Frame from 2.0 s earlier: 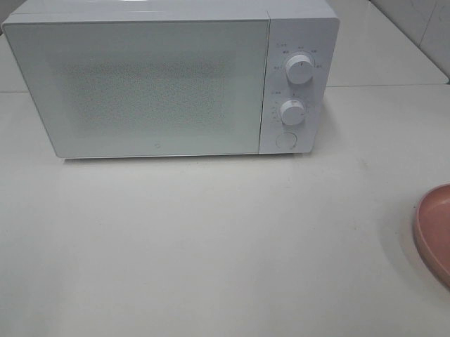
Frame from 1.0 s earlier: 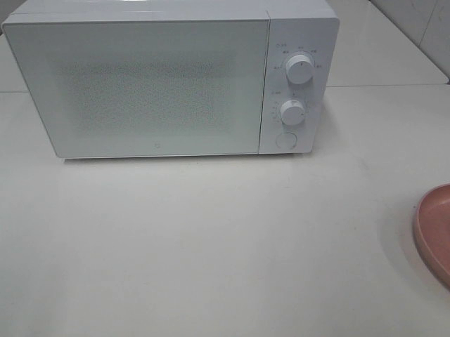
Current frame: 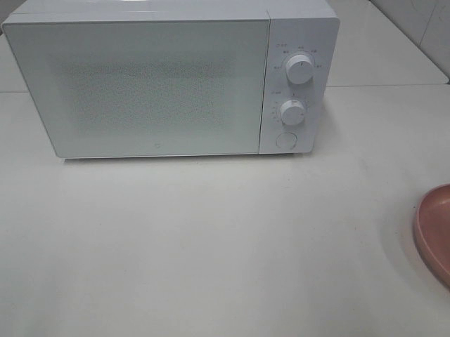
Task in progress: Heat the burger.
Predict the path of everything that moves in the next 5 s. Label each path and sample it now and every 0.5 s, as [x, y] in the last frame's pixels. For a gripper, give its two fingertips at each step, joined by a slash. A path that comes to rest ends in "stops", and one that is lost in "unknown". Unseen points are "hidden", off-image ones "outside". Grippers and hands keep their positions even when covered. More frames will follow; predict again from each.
black robot gripper: outside [429, 22]/[435, 21] [384, 32]/[390, 30] [339, 65]/[345, 63] [290, 128]/[295, 127] [300, 141]/[304, 142] [307, 150]/[309, 153] [310, 152]/[311, 157] [298, 147]/[299, 151] [289, 140]/[290, 144] [284, 139]/[285, 143]

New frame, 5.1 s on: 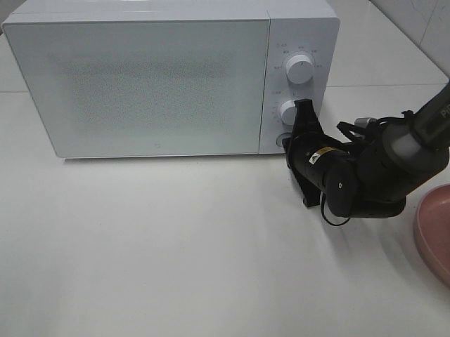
white microwave door: [146, 88] [146, 88] [143, 97] [141, 106] [114, 136] [93, 153] stops
black robot gripper: [283, 140]/[284, 143] [280, 138]/[281, 142] [280, 138]/[281, 142] [281, 138]/[281, 142] [276, 142]/[277, 146] [270, 149]/[271, 154] [282, 147]/[283, 151] [288, 143]/[290, 148] [316, 173]/[321, 184] [376, 184]/[391, 203] [424, 197]/[447, 219]

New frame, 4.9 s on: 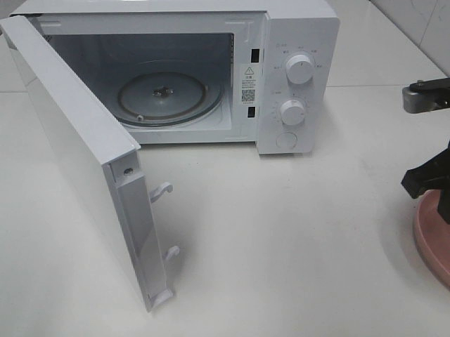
black robot gripper: [425, 193]/[447, 219] [420, 212]/[448, 217] [416, 230]/[449, 215] [396, 253]/[442, 232] [399, 264]/[444, 249] [424, 258]/[435, 252] [431, 250]/[440, 245] [439, 243]/[446, 238] [443, 237]/[449, 232] [442, 228]/[449, 223] [439, 230]/[445, 224]

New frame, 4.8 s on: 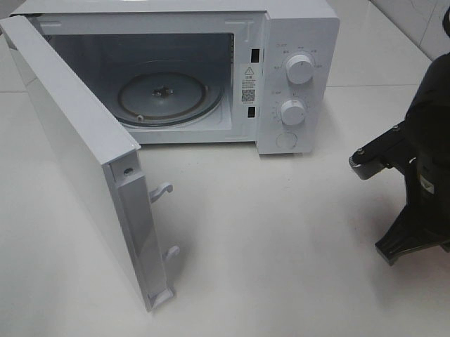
pink plate: hidden hidden hidden [421, 190] [389, 174] [356, 158] [323, 152] [297, 153] [274, 155] [246, 151] [231, 149]
burger: hidden hidden hidden hidden hidden hidden [321, 121] [286, 120] [261, 120] [237, 114] [222, 113]
black robot gripper: [442, 229]/[448, 224] [435, 231]/[440, 225] [429, 234]/[433, 226] [417, 229]/[419, 220] [395, 213]/[397, 203] [374, 196]/[375, 187] [351, 189]/[352, 179] [336, 188]/[338, 178] [321, 186]/[323, 176] [302, 179]/[304, 169] [291, 175]/[293, 165]

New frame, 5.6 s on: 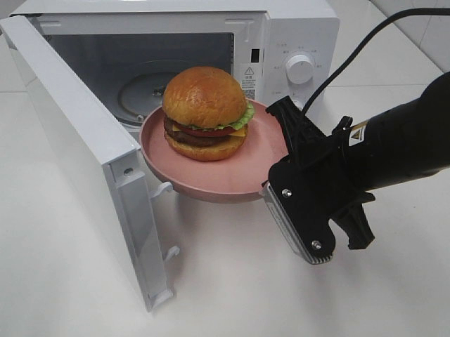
pink plate: [217, 149] [202, 140] [186, 129] [173, 121] [165, 120] [162, 110] [165, 104] [168, 100] [172, 96] stops
burger: [206, 114] [192, 107] [177, 99] [166, 93] [155, 95] [156, 82] [160, 75] [163, 71] [165, 70] [164, 74] [164, 74]
black robot gripper: [281, 172]/[283, 163] [262, 161]/[265, 152] [241, 149]/[244, 141] [224, 140]/[226, 131] [210, 138]/[212, 130] [202, 125]/[204, 118] [199, 121]/[201, 113] [197, 119]/[198, 111] [196, 119]/[197, 106] [206, 123]/[206, 94] [216, 132]/[216, 89]

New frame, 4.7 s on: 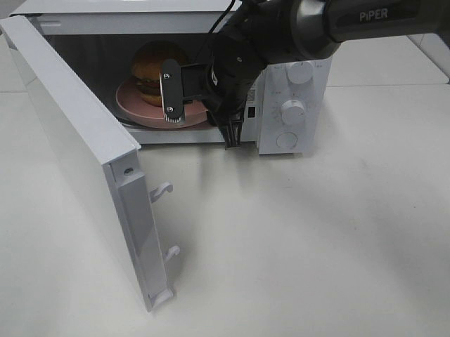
black robot gripper: [211, 124]/[211, 89] [219, 138]/[219, 88] [238, 134]/[245, 85] [250, 131]/[260, 84] outside outside outside outside outside outside outside

